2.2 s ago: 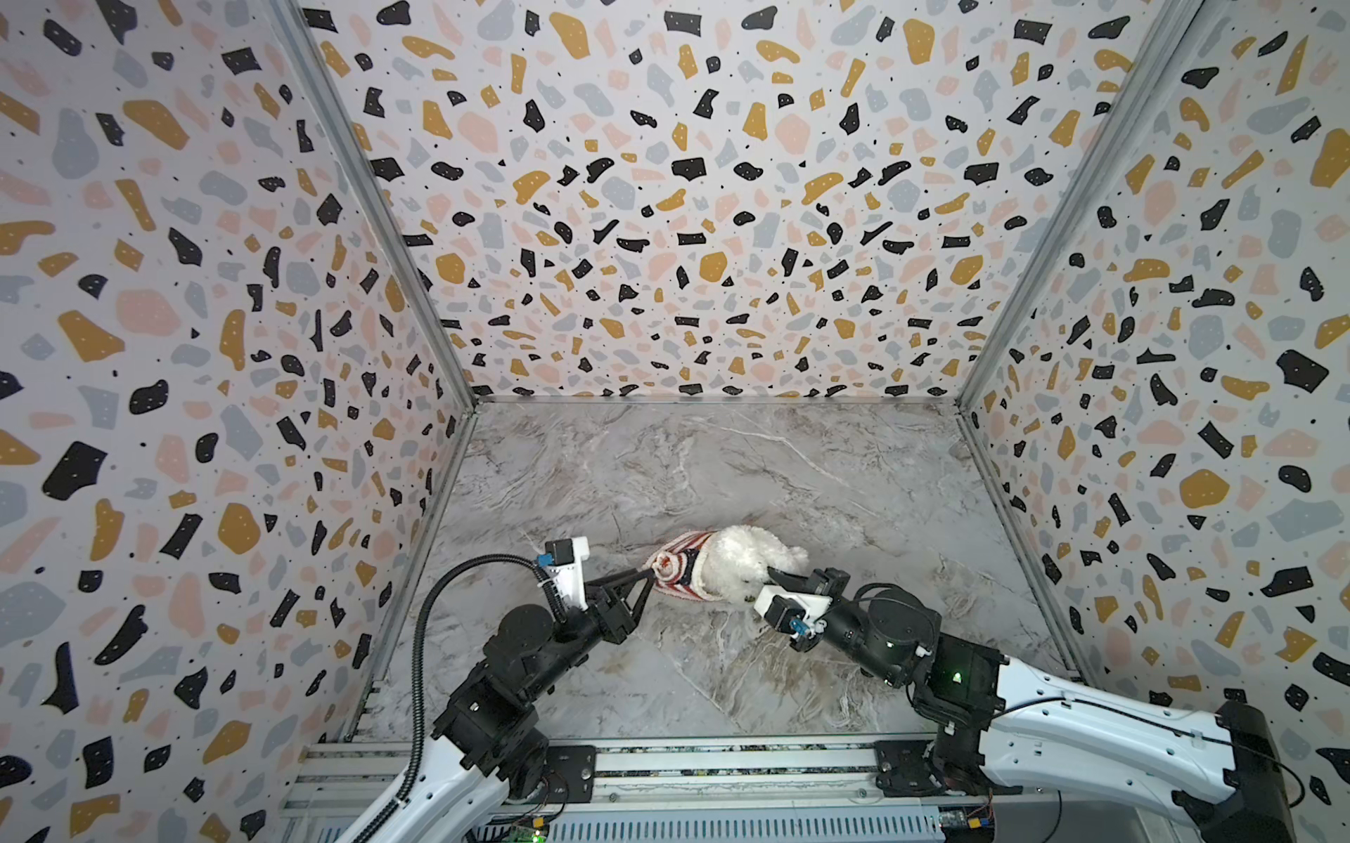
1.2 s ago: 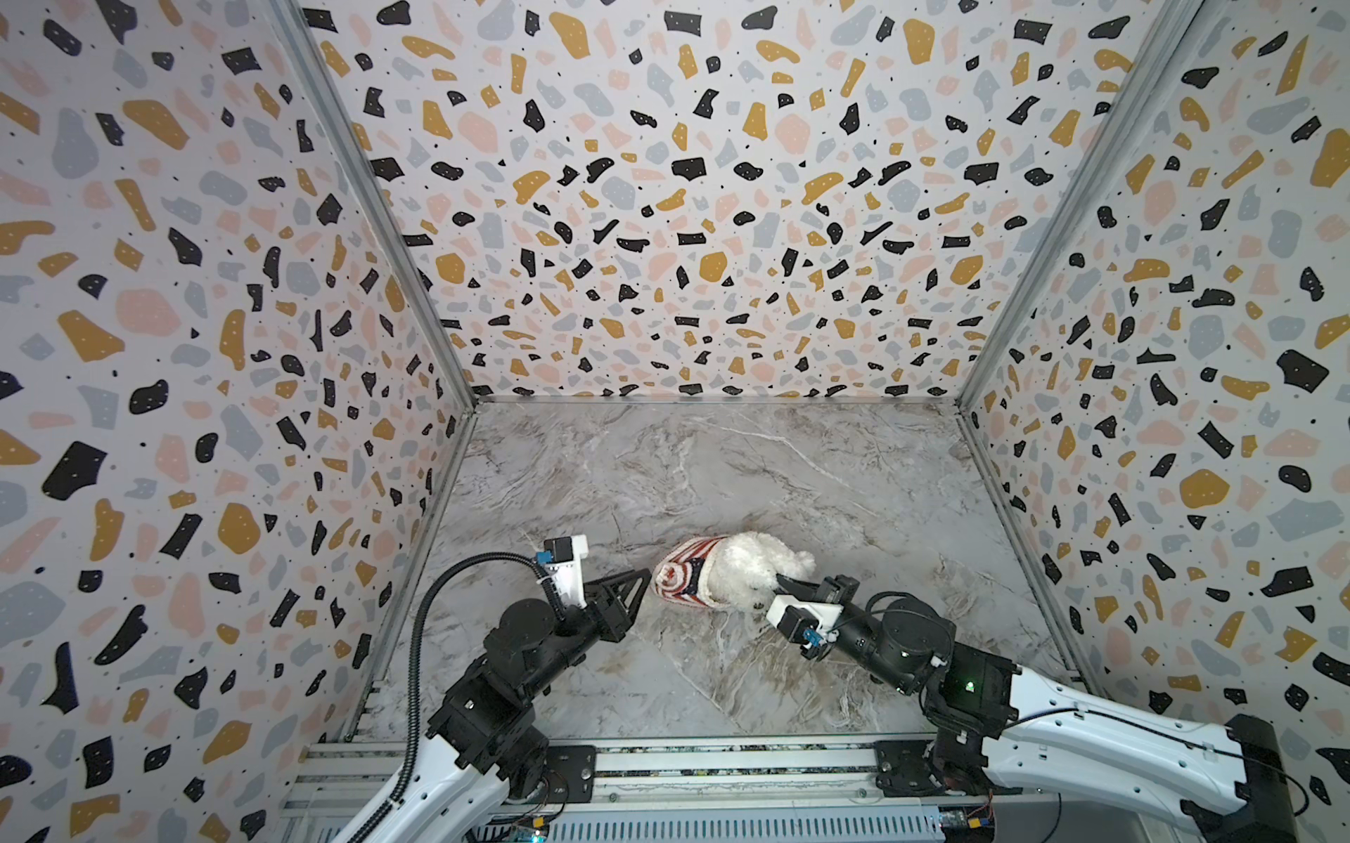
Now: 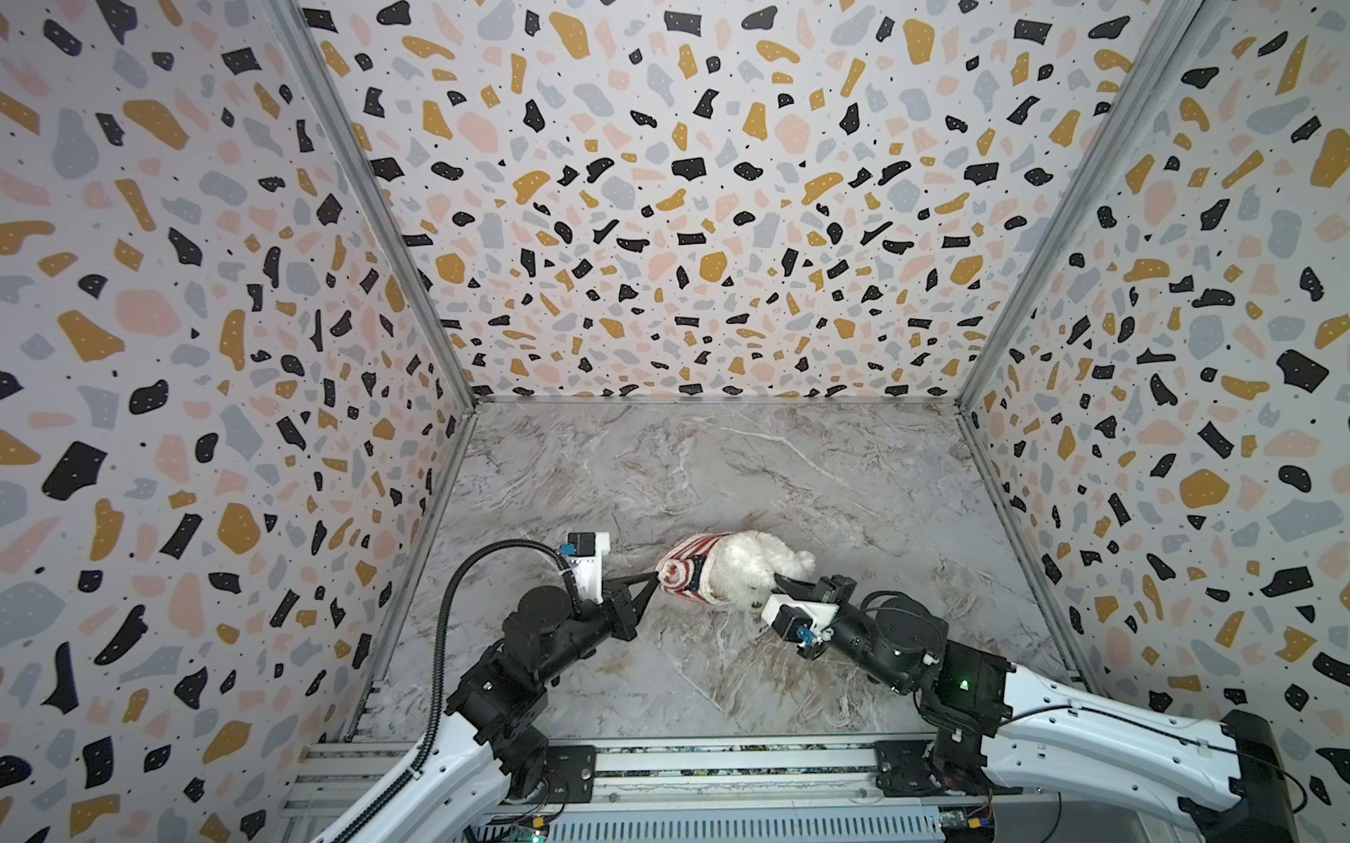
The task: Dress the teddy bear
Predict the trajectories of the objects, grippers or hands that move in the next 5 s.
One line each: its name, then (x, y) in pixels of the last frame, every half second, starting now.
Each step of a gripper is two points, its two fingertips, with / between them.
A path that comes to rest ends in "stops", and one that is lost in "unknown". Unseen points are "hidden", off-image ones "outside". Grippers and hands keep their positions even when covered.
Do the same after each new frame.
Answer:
white teddy bear: (728, 569) (725, 572) (723, 575) (712, 565) (705, 554) (703, 546) (715, 549) (723, 553) (730, 555) (742, 561) (738, 571)
red and white striped sweater: (688, 569) (680, 574) (677, 577) (677, 572) (683, 556) (691, 542) (700, 544) (707, 546) (713, 547) (723, 554) (723, 575)
robot's left gripper: (658, 576)/(659, 576) (638, 583)/(638, 583) (634, 593)/(634, 593) (640, 588)/(640, 588) (628, 567)/(643, 564) (645, 574)/(661, 571) (682, 585)/(692, 582) (707, 581)/(716, 579) (720, 583)/(721, 582) (728, 608)/(728, 608) (705, 632)/(706, 632)
robot's right gripper: (764, 580)/(765, 577) (764, 579)/(766, 576) (765, 578)/(766, 575) (762, 568)/(764, 566) (760, 546)/(762, 543) (756, 529)/(759, 528) (758, 537)/(760, 537) (765, 541)/(767, 542) (770, 542)/(772, 542) (782, 541)/(784, 542) (787, 547)/(789, 547)

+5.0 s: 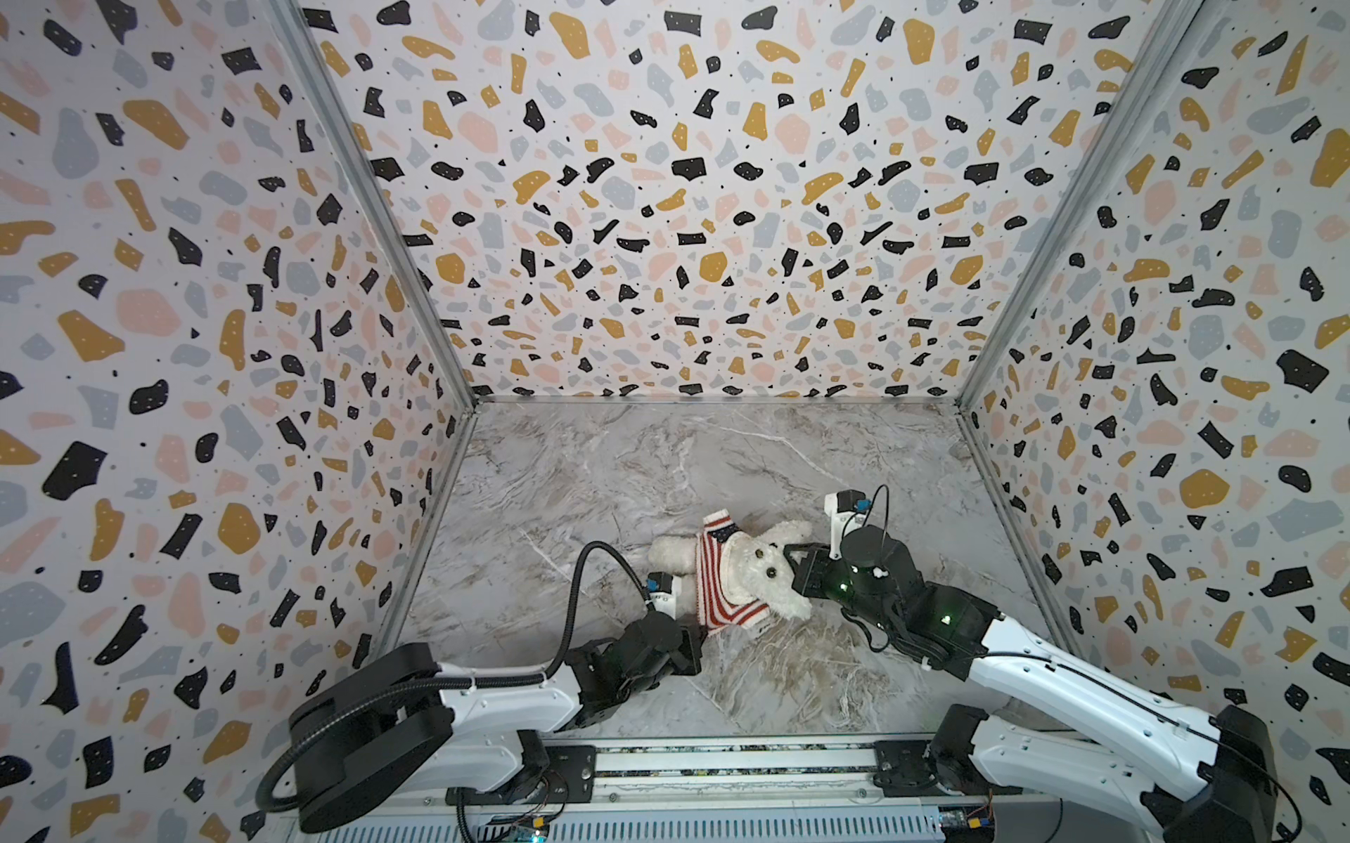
white teddy bear: (738, 571) (728, 573) (728, 566) (721, 564) (720, 562) (721, 551) (721, 552) (719, 568) (710, 581) (701, 593) (698, 594)
red and white striped sweater: (723, 575) (713, 571) (707, 562) (702, 562) (704, 562) (703, 551) (695, 551) (682, 565) (678, 576) (678, 589) (686, 596)
robot's left gripper: (705, 632)/(706, 632) (681, 624)/(682, 624) (672, 612)/(673, 612) (679, 614)/(679, 614) (677, 613)/(677, 613) (689, 613)/(704, 615) (666, 603)/(682, 605) (651, 567)/(660, 568) (640, 574)/(670, 574) (642, 614)/(666, 613) (653, 625)/(676, 625)
robot's right gripper: (787, 547)/(789, 547) (788, 549)/(790, 550) (790, 545)/(792, 546) (781, 538)/(783, 538) (780, 540)/(782, 539) (785, 541)/(786, 539) (776, 559)/(777, 556) (770, 575)/(771, 572) (751, 594)/(752, 591) (736, 628)/(740, 595) (750, 588)/(771, 566)

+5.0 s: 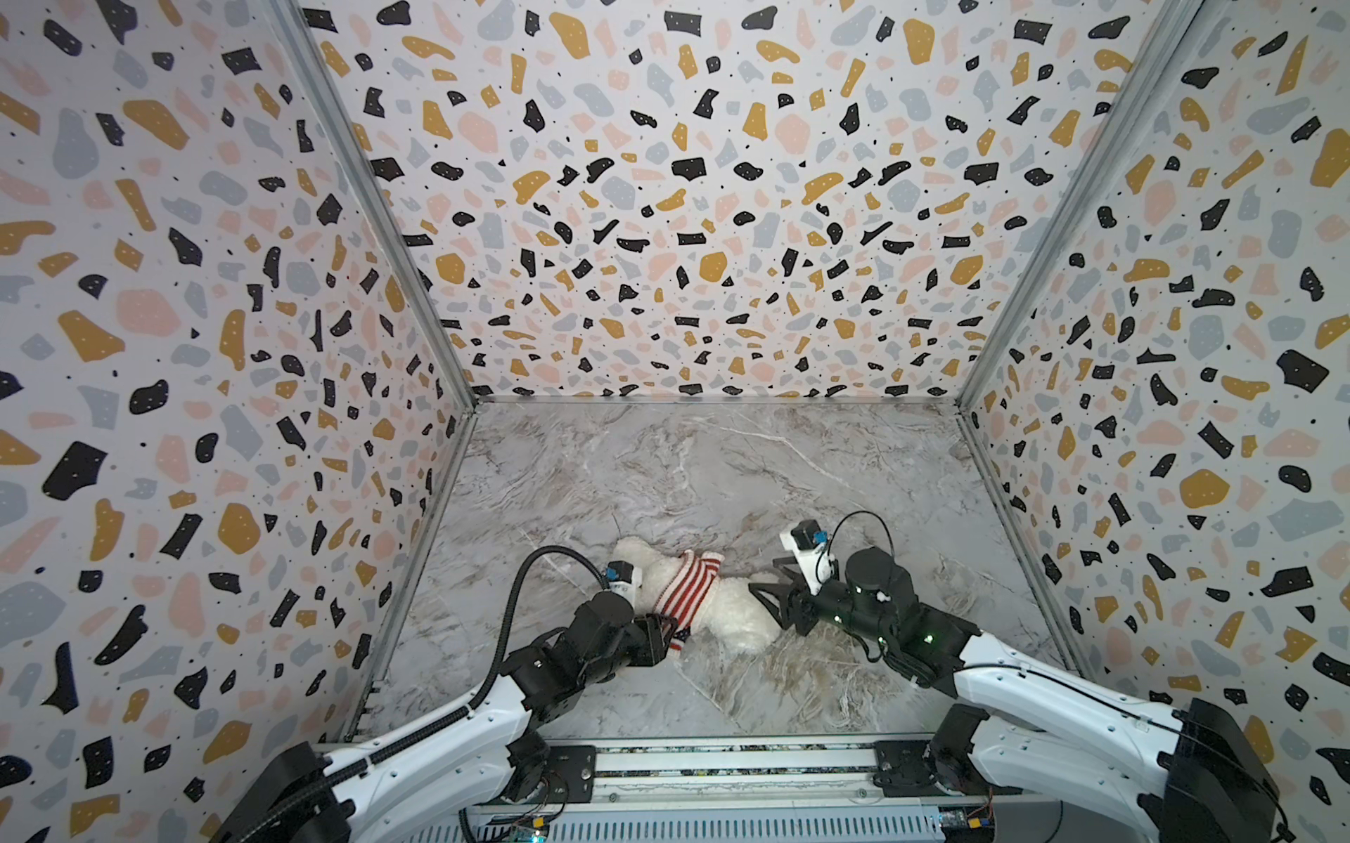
red and white striped sweater: (686, 596) (688, 596) (691, 596) (705, 598) (715, 599) (721, 603) (715, 601) (711, 597) stops
robot's left gripper: (653, 625)/(676, 625) (659, 635)/(681, 635) (663, 637)/(685, 638) (663, 627)/(688, 629) (658, 616)/(688, 616) (657, 610)/(686, 609) (656, 591)/(681, 591) (682, 600)/(696, 602) (695, 600)/(706, 602) (701, 598)/(702, 598) (678, 586)/(678, 586)
robot's right gripper: (750, 588)/(771, 566) (737, 612)/(767, 605) (746, 613)/(765, 609) (766, 600)/(769, 599) (777, 599)/(780, 598) (780, 604)/(783, 603) (778, 605)/(780, 602) (772, 594)/(774, 592) (771, 597)/(774, 595) (774, 597)/(776, 594) (781, 593)/(784, 590)

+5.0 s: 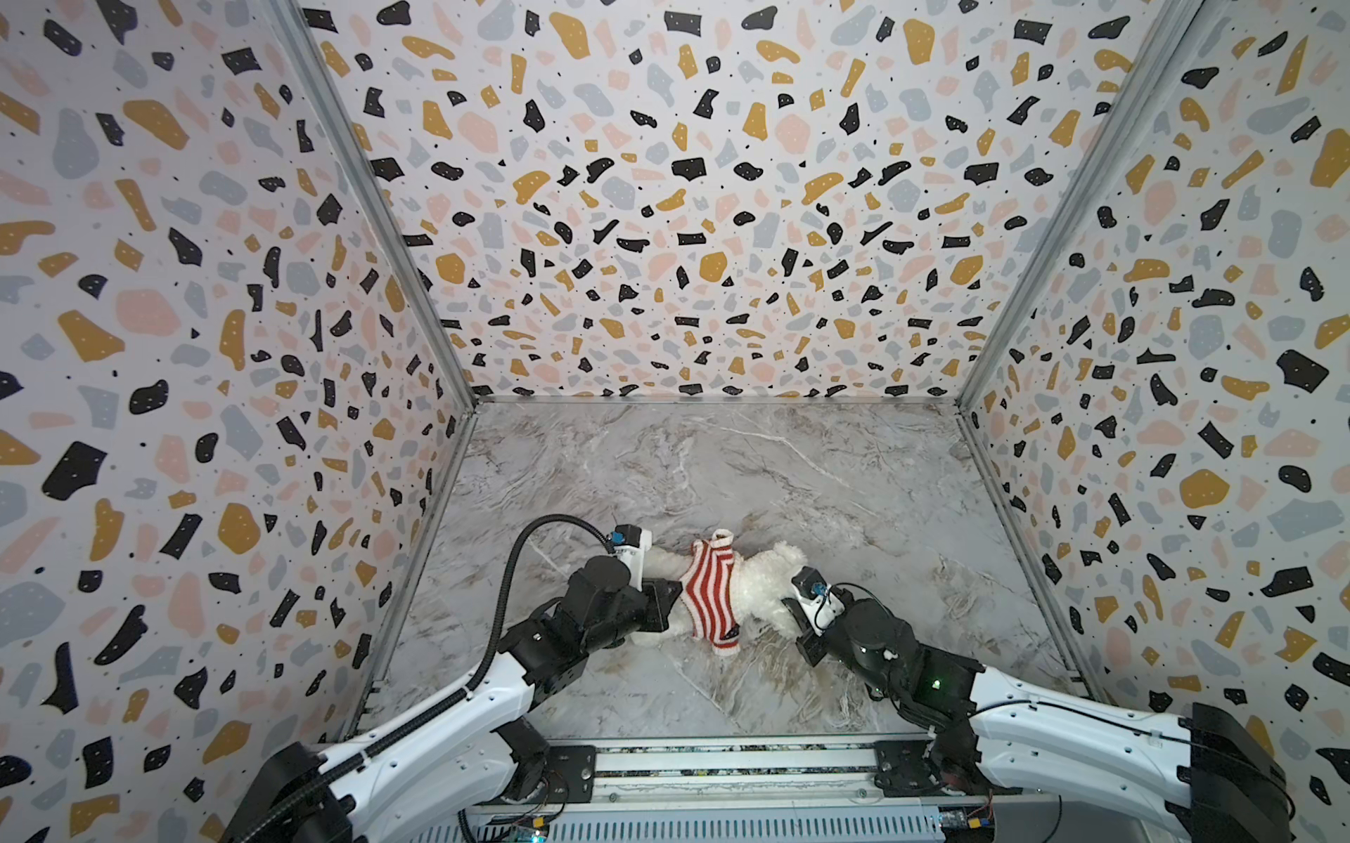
red and white striped sweater: (711, 590) (704, 590) (705, 591) (709, 591) (714, 585) (716, 582) (717, 582) (716, 579) (715, 575) (715, 567) (714, 563)
robot's left gripper: (679, 586)/(680, 586) (666, 587)/(666, 586) (663, 591)/(664, 591) (663, 590)/(674, 590) (671, 606)/(691, 610) (690, 620)/(704, 622) (697, 610)/(698, 610) (681, 601)/(682, 601) (683, 600)/(690, 602) (685, 603)/(713, 618) (693, 606)/(725, 629)

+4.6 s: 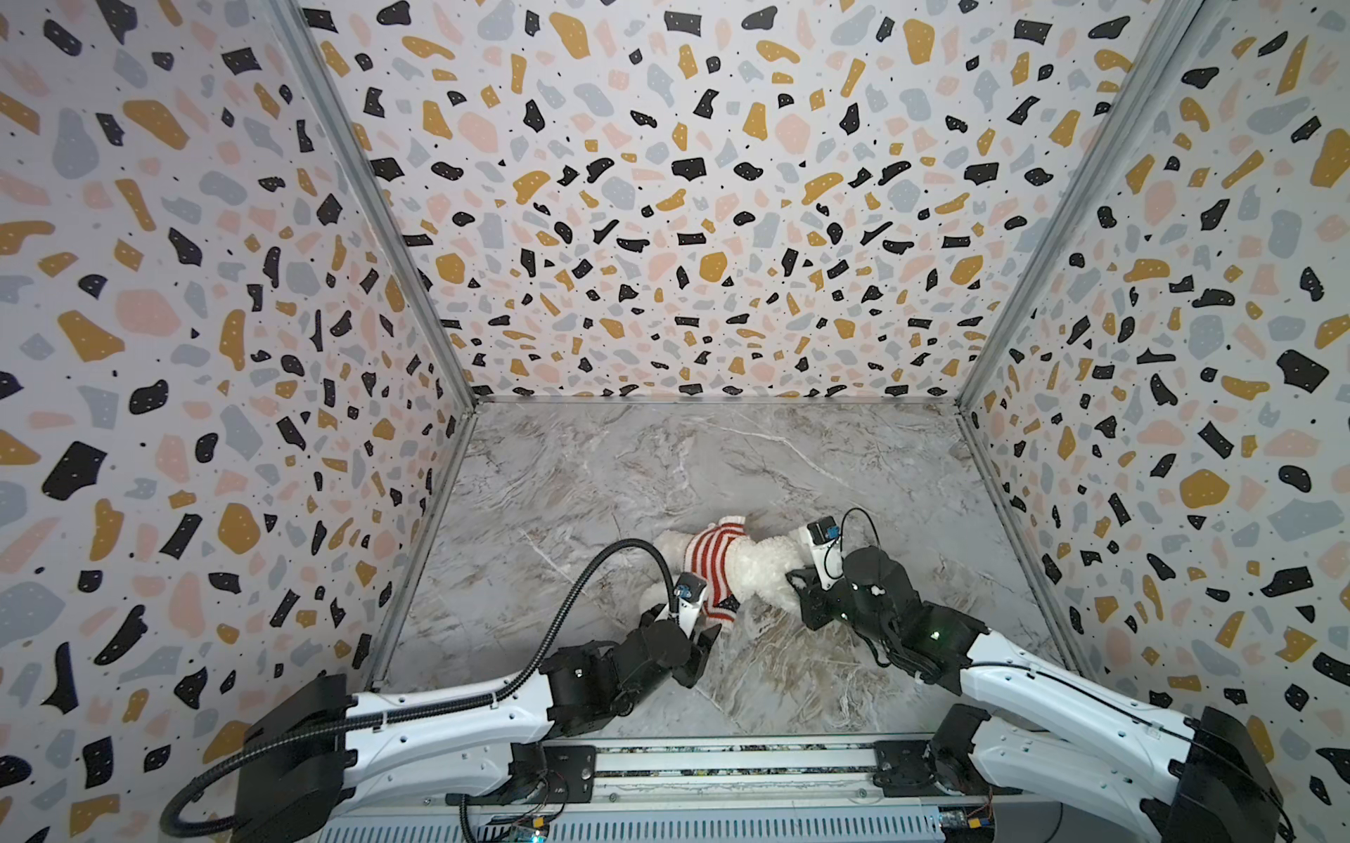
white teddy bear: (736, 569) (732, 571) (730, 569) (735, 569) (742, 581) (752, 627) (738, 614) (732, 607) (732, 605) (740, 603) (751, 599)
red and white striped sweater: (715, 565) (713, 563) (711, 561) (717, 561) (726, 568) (743, 596) (735, 588) stops
robot's left gripper: (691, 609)/(718, 626) (691, 598)/(731, 626) (687, 593)/(719, 612) (712, 597)/(713, 598) (716, 610)/(717, 611) (710, 623)/(711, 624) (703, 613)/(704, 614) (702, 612)/(703, 613) (701, 611)/(702, 612) (684, 592)/(706, 605) (654, 568)/(701, 589)
robot's right gripper: (788, 572)/(790, 571) (784, 575)/(786, 574) (782, 575)/(784, 574) (775, 568)/(791, 561) (774, 567)/(799, 544) (779, 605)/(799, 563) (755, 685)/(772, 634) (757, 672)/(781, 641) (767, 656)/(774, 647) (756, 639)/(756, 638) (776, 562)/(776, 561)

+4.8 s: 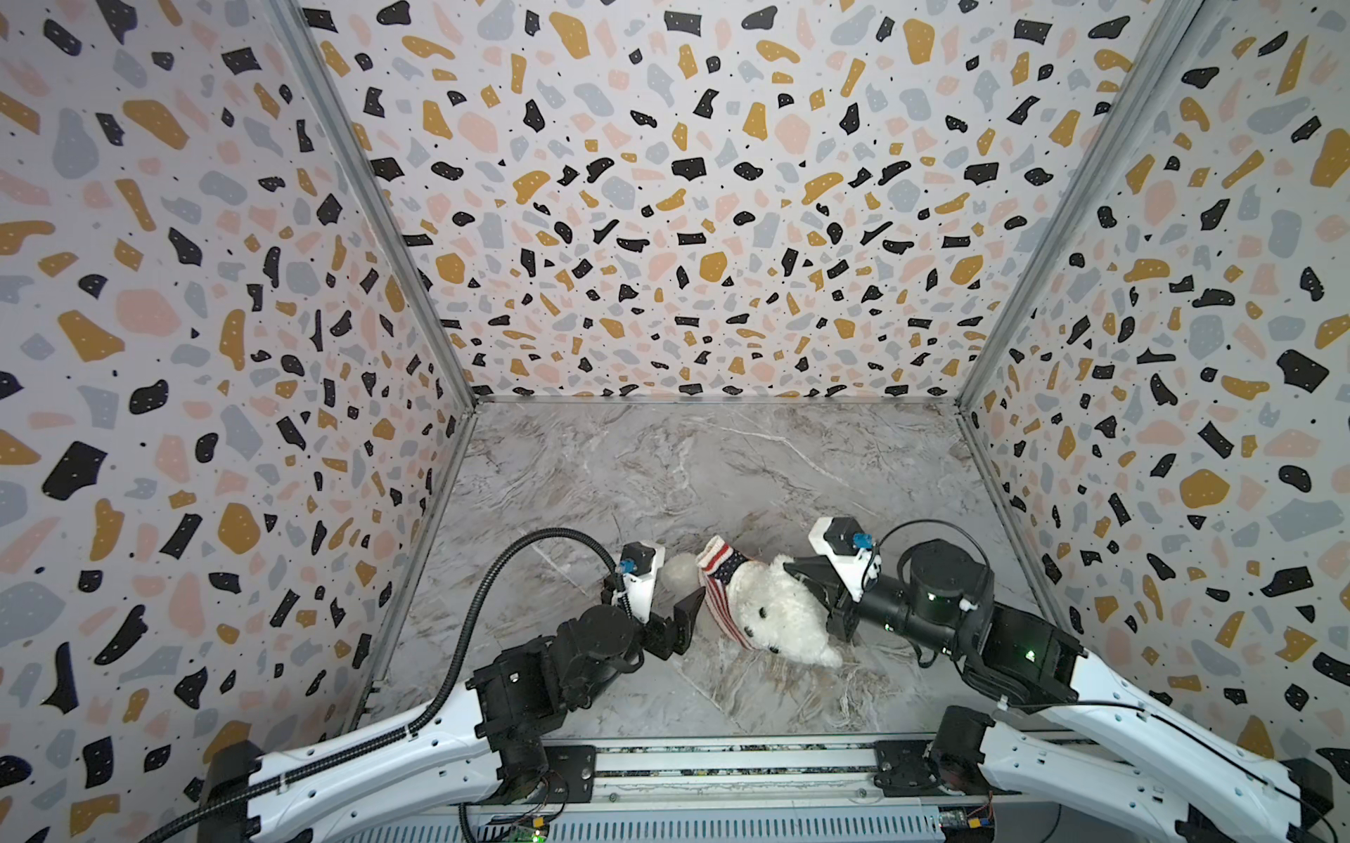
white teddy bear: (751, 603) (751, 593) (751, 584) (756, 572) (761, 561) (763, 556) (761, 556) (745, 564) (700, 594) (711, 586) (723, 589)
red and white striped sweater: (728, 588) (734, 578) (741, 569) (746, 561) (751, 553) (754, 550) (754, 550) (739, 558) (692, 587) (699, 583) (720, 589)
robot's left gripper: (659, 569)/(704, 590) (642, 561)/(694, 579) (645, 561)/(697, 578) (650, 560)/(698, 572) (651, 559)/(690, 561) (669, 554)/(698, 555) (663, 557)/(691, 559) (668, 540)/(696, 541) (652, 531)/(682, 531) (639, 574)/(668, 575) (685, 620)/(712, 623)
robot's right gripper: (782, 570)/(782, 569) (748, 568)/(748, 568) (779, 561)/(779, 560) (804, 556)/(804, 556) (813, 557)/(828, 553) (807, 560)/(833, 553) (795, 565)/(826, 556) (786, 573)/(803, 565) (741, 601)/(754, 583) (754, 573)/(782, 549) (774, 553)/(807, 536)

